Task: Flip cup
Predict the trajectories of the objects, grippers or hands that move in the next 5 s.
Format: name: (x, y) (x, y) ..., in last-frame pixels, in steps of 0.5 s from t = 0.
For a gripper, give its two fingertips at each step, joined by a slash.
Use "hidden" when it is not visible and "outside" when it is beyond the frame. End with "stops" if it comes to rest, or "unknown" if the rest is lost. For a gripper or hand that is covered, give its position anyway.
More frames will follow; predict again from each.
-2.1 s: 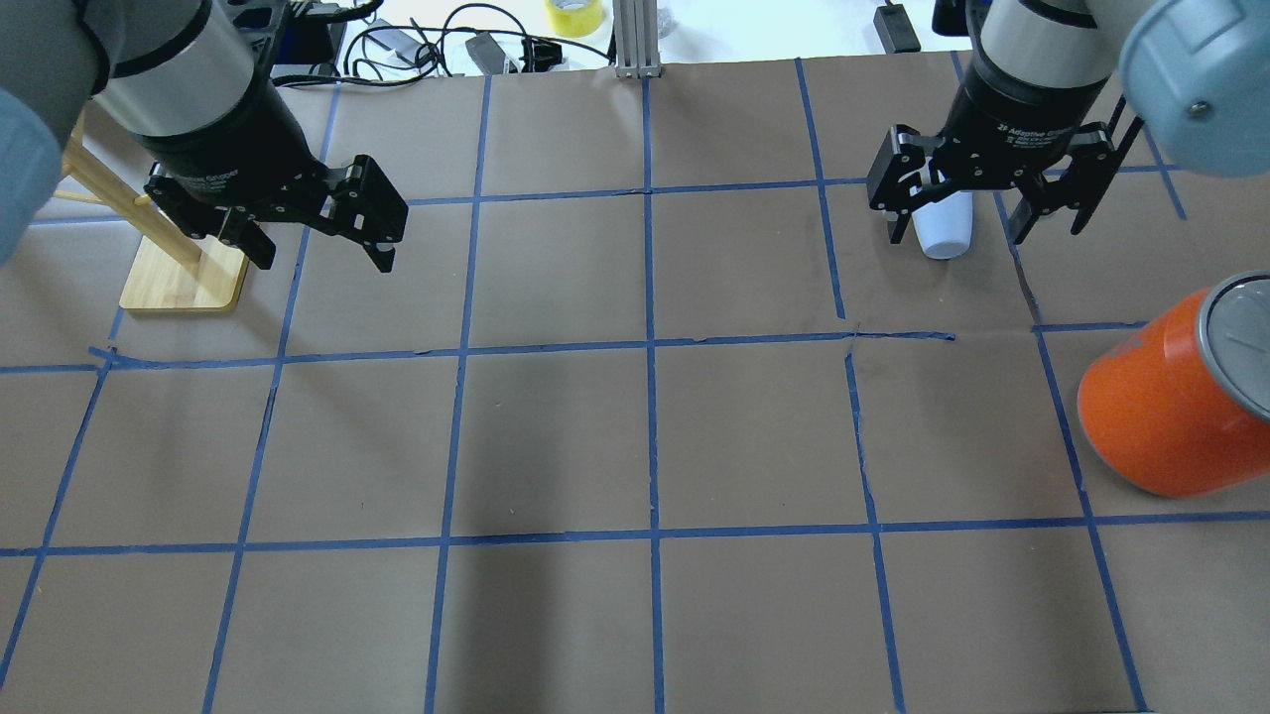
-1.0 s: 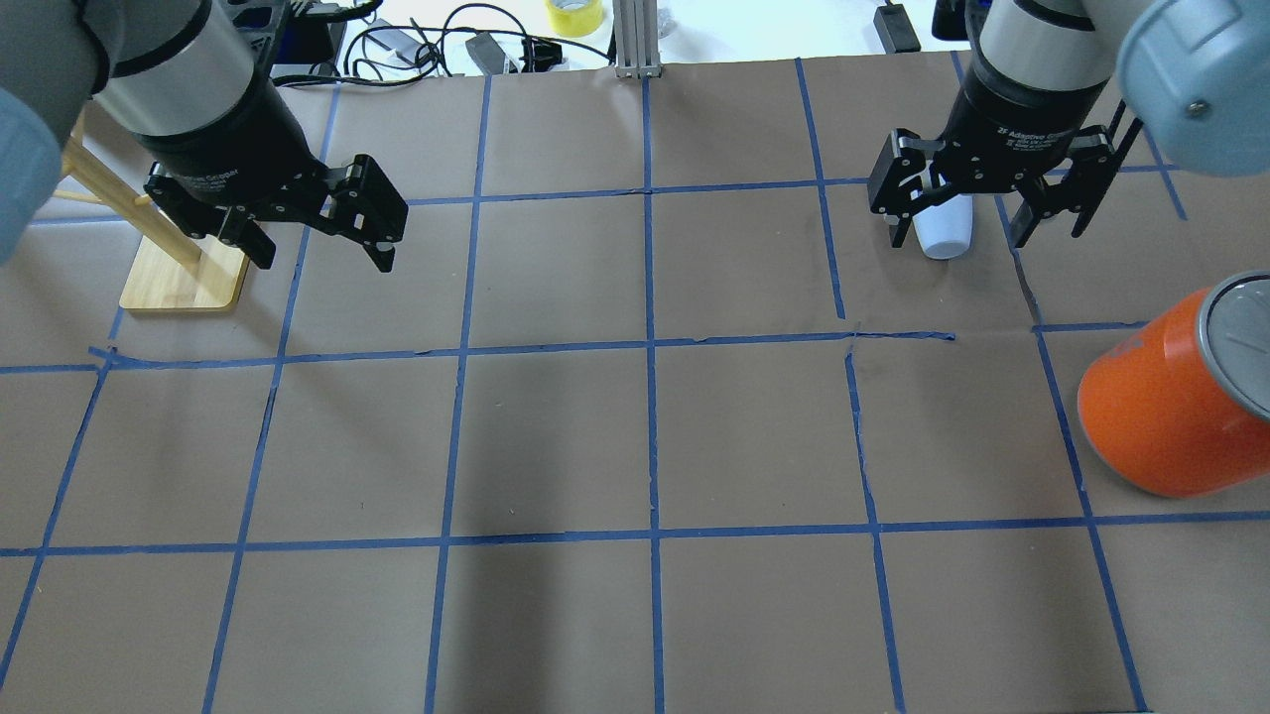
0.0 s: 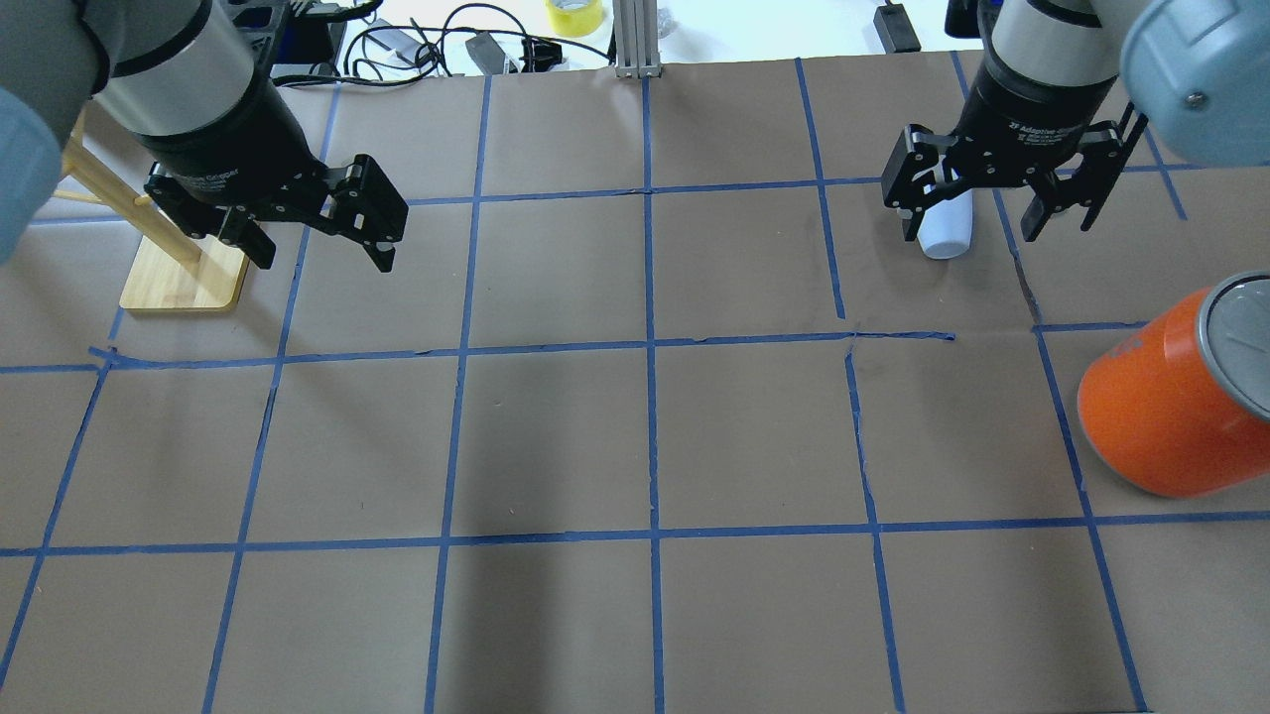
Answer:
pale blue cup: (941, 210) (941, 210) (941, 210) (941, 210) (942, 210) (933, 201) (873, 189) (745, 204) (617, 218) (594, 251) (591, 290)
robot's right gripper: (912, 231)/(1022, 232) (967, 191)/(1064, 190) (939, 198)/(1015, 196) (921, 208)/(991, 207) (914, 221)/(981, 220) (920, 213)/(975, 211) (846, 193)/(901, 181) (711, 215)/(754, 178) (638, 252)/(649, 197) (607, 276)/(601, 222) (605, 313)/(599, 261)

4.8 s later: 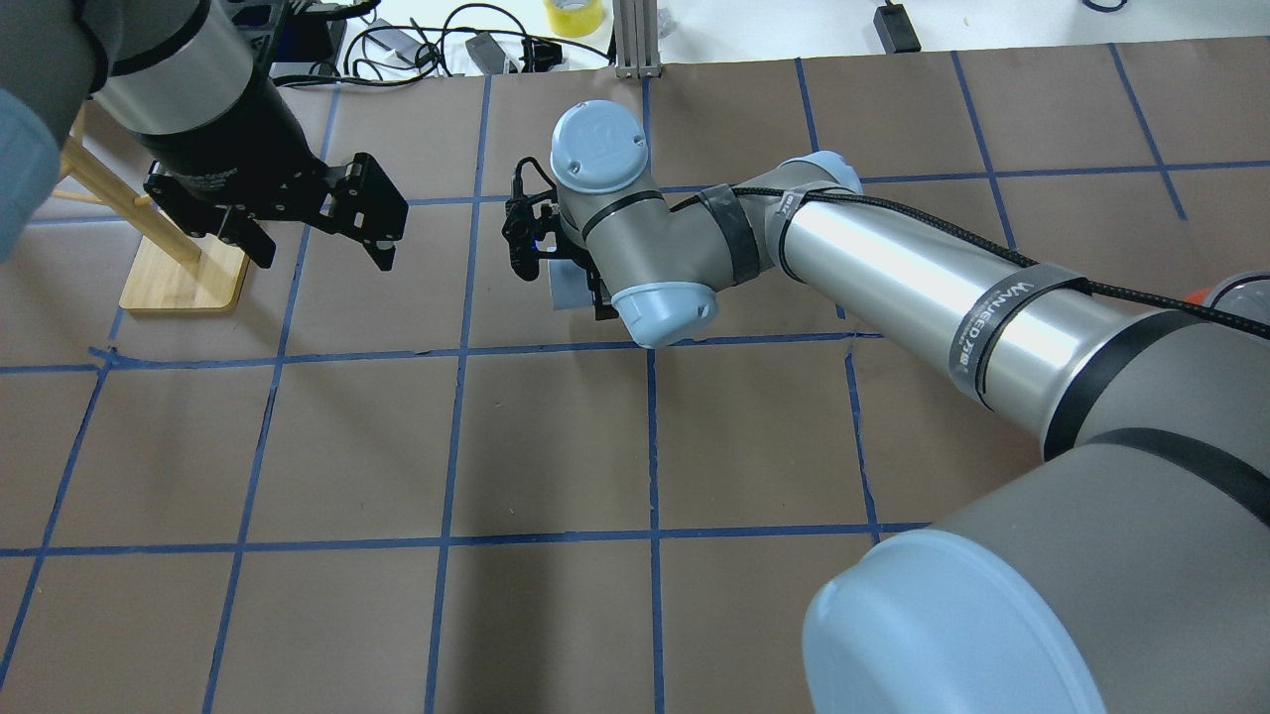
pale blue cup: (591, 282) (588, 302) stops
robot's left gripper: (276, 259)/(384, 259) (276, 259)/(384, 259) (275, 259)/(384, 259) (275, 259)/(384, 259) (275, 259)/(384, 260) (282, 264)/(389, 265) (360, 290)/(443, 284) (440, 310)/(494, 287) (501, 300)/(538, 270) (545, 293)/(568, 272) (559, 282)/(571, 271)
robot's right gripper: (604, 301)/(598, 249) (601, 324)/(595, 273) (594, 328)/(589, 277) (585, 323)/(579, 259) (597, 265)/(608, 195) (721, 198)/(780, 155) (861, 190)/(944, 178) (934, 185)/(1033, 177) (948, 177)/(1053, 165) (918, 183)/(1024, 169) (902, 197)/(1008, 182)

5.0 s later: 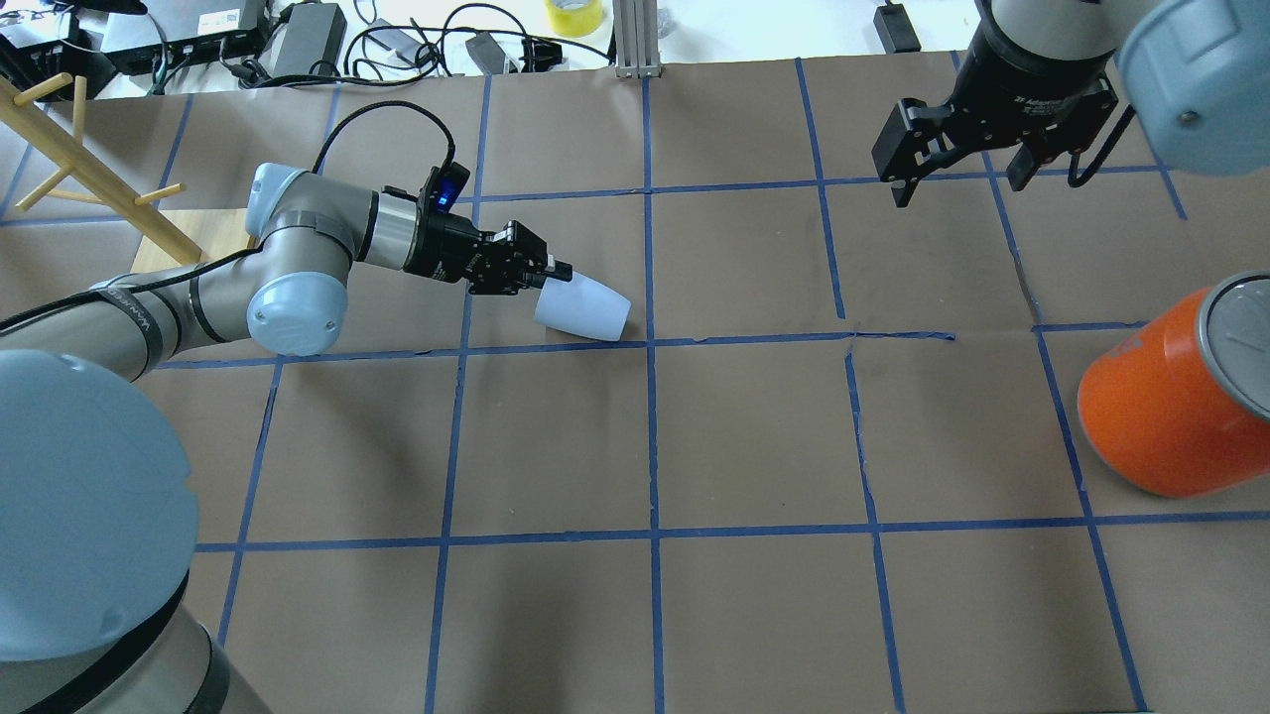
pale blue cup: (581, 307) (576, 291) (530, 230) (424, 213) hidden (363, 222) stops
robot's left gripper: (559, 283)/(571, 271) (560, 264)/(563, 261) (525, 193)/(527, 190) (432, 174)/(435, 173) (384, 204)/(388, 205) (392, 204)/(395, 205) (384, 202)/(387, 203) (377, 205)/(382, 206) (341, 192)/(400, 200) (274, 177)/(361, 184) (271, 212)/(369, 212)

